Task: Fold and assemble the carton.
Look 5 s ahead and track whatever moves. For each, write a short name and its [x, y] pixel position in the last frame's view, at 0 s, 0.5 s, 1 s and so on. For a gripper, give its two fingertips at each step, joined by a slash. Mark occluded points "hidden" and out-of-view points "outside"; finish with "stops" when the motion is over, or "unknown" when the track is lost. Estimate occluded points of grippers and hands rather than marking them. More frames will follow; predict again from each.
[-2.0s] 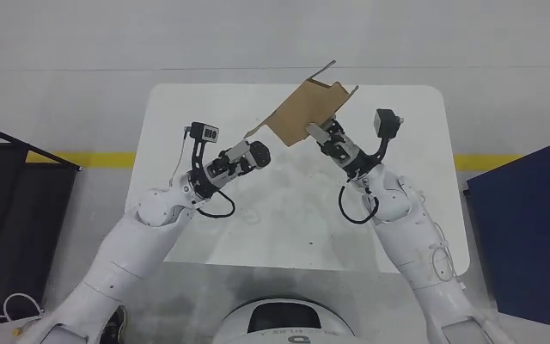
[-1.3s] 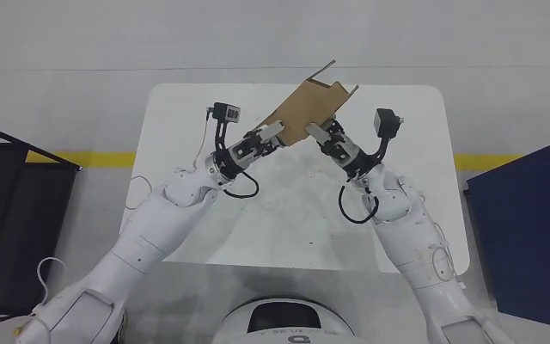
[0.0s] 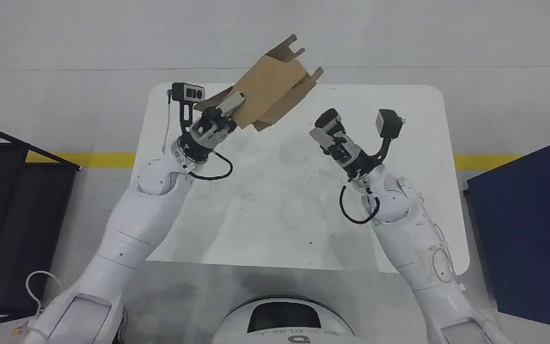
brown cardboard carton: [266, 89] [249, 111] [269, 145] [269, 152] [271, 153] [274, 158] [272, 156] [271, 155] [270, 151] [260, 134] [255, 128]
left gripper: [242, 96]/[241, 110] [223, 116]/[223, 130] [247, 147]/[246, 155] [249, 154]/[246, 162] [250, 154]/[247, 162] [254, 158]/[251, 165] [252, 155]/[249, 163] [252, 153]/[249, 161] [250, 150]/[248, 158] [233, 134]/[234, 144] [223, 128]/[228, 138]
right gripper: [312, 131]/[327, 114] [319, 126]/[333, 108] [323, 114]/[339, 101] [325, 113]/[344, 99] [310, 133]/[330, 108] [317, 121]/[342, 100] [305, 142]/[324, 109] [301, 153]/[316, 116] [310, 141]/[327, 107] [325, 125]/[346, 94] [318, 124]/[341, 94]

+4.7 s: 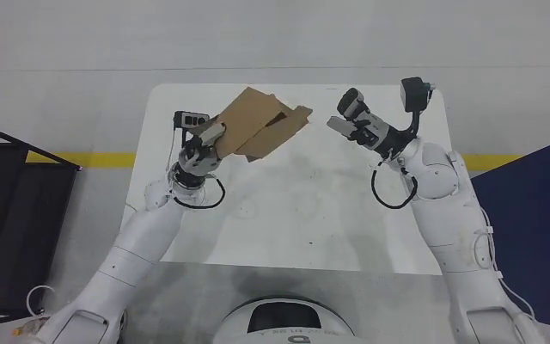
brown cardboard carton: [255, 125] [255, 130] [255, 135] [259, 140] [259, 141] [257, 140] [256, 144] [248, 135] [246, 138] [247, 143] [248, 148]
left gripper: [223, 126]/[227, 137] [223, 129]/[229, 139] [223, 131]/[231, 141] [229, 135]/[236, 145] [230, 138]/[238, 147] [230, 138]/[237, 148] [229, 137]/[230, 148] [219, 130]/[222, 141] [223, 127]/[224, 139] [223, 131]/[225, 142] [223, 134]/[225, 146]
right gripper: [328, 121]/[351, 92] [312, 125]/[335, 96] [295, 129]/[319, 99] [292, 131]/[315, 99] [289, 138]/[311, 103] [290, 138]/[311, 101] [297, 128]/[321, 95] [284, 134]/[308, 98] [272, 144]/[299, 104] [267, 147]/[295, 106] [261, 150]/[290, 108]

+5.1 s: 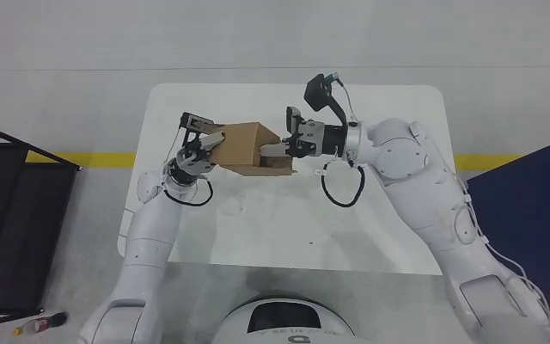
brown cardboard carton: [248, 149] [246, 141] [243, 134] [243, 133] [247, 138] [249, 141] [247, 141] [248, 137] [251, 137] [257, 141] [257, 147]
left gripper: [223, 135]/[225, 146] [219, 129]/[223, 140] [214, 124]/[220, 134] [215, 124]/[222, 134] [221, 128]/[226, 138] [224, 130]/[229, 141] [222, 128]/[227, 139] [223, 126]/[229, 138] [228, 127]/[233, 138] [234, 129]/[239, 141] [237, 131]/[241, 143]
right gripper: [260, 150]/[290, 108] [267, 145]/[295, 106] [273, 140]/[301, 103] [273, 139]/[300, 101] [268, 141]/[295, 99] [262, 143]/[289, 99] [256, 143]/[286, 99] [280, 126]/[310, 84] [279, 142]/[308, 94] [274, 139]/[304, 95] [267, 148]/[293, 103]

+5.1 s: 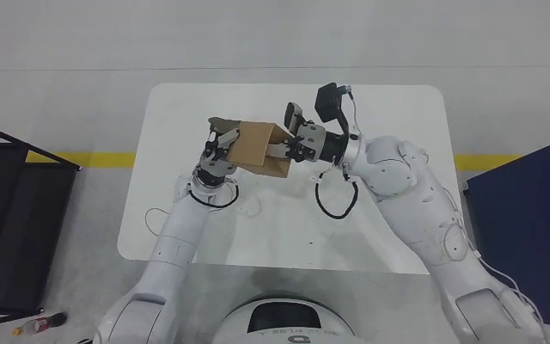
brown cardboard carton: [257, 148] [256, 146] [261, 155] [281, 180] [297, 177] [307, 181] [307, 181] [307, 181] [310, 178] [308, 164] [299, 155]
left gripper: [238, 132]/[242, 144] [232, 132]/[237, 144] [244, 144]/[245, 153] [284, 174]/[278, 177] [308, 180]/[300, 180] [292, 176]/[272, 158] [243, 178]/[242, 167] [286, 189]/[259, 171] [295, 183]/[280, 174] [290, 167]/[284, 163] [280, 158]/[274, 154]
right gripper: [266, 150]/[290, 105] [275, 143]/[309, 99] [309, 148]/[340, 105] [336, 149]/[367, 113] [359, 162]/[388, 131] [345, 156]/[375, 121] [335, 149]/[367, 111] [335, 149]/[367, 111] [335, 149]/[367, 111] [334, 145]/[369, 108] [318, 148]/[358, 109]

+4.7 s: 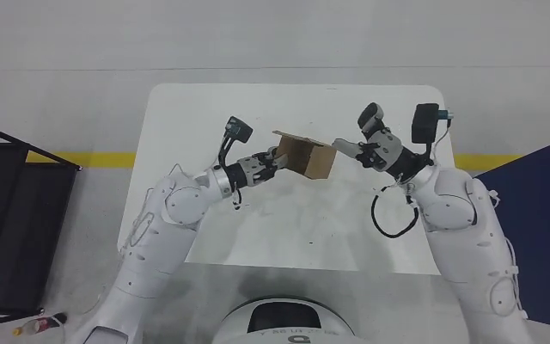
brown cardboard carton: [305, 156] [295, 154] [286, 153] [288, 155] [291, 157] [292, 157] [292, 161] [292, 160] [294, 154] [294, 151] [298, 156]
left gripper: [286, 159]/[280, 154] [277, 158]/[271, 153] [270, 157]/[263, 154] [272, 161]/[266, 158] [277, 163]/[270, 160] [279, 164]/[272, 161] [279, 171]/[272, 167] [279, 169]/[271, 164] [280, 162]/[273, 158] [279, 160]/[273, 156] [283, 164]/[272, 159]
right gripper: [333, 143]/[370, 107] [308, 151]/[349, 110] [288, 158]/[332, 115] [291, 156]/[329, 123] [291, 159]/[327, 132] [290, 164]/[324, 139] [289, 163]/[315, 142] [292, 161]/[317, 141] [301, 157]/[315, 143] [305, 154]/[315, 142] [302, 158]/[319, 143]

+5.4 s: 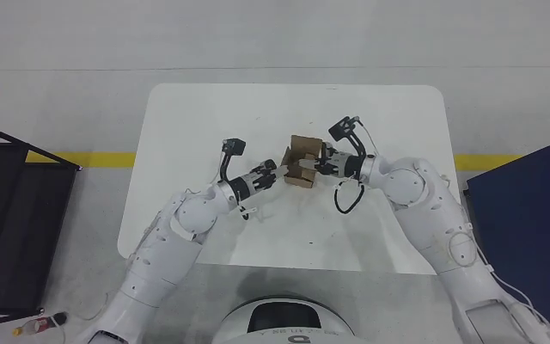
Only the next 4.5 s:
brown cardboard carton: [302, 162] [303, 161] [303, 161] [303, 161] [301, 159] [300, 157] [300, 154] [299, 151] [297, 149] [290, 163]
left gripper: [287, 169]/[271, 163] [268, 159]/[243, 159] [279, 149]/[261, 156] [293, 149]/[274, 155] [299, 154]/[279, 154] [292, 159]/[267, 156] [290, 160]/[264, 157] [293, 161]/[274, 157] [294, 163]/[284, 157] [284, 173]/[270, 167]
right gripper: [299, 163]/[323, 144] [302, 162]/[327, 146] [305, 165]/[329, 147] [307, 168]/[331, 149] [304, 168]/[327, 150] [304, 168]/[326, 149] [304, 167]/[327, 148] [304, 168]/[330, 147] [304, 169]/[334, 146] [305, 166]/[337, 142]

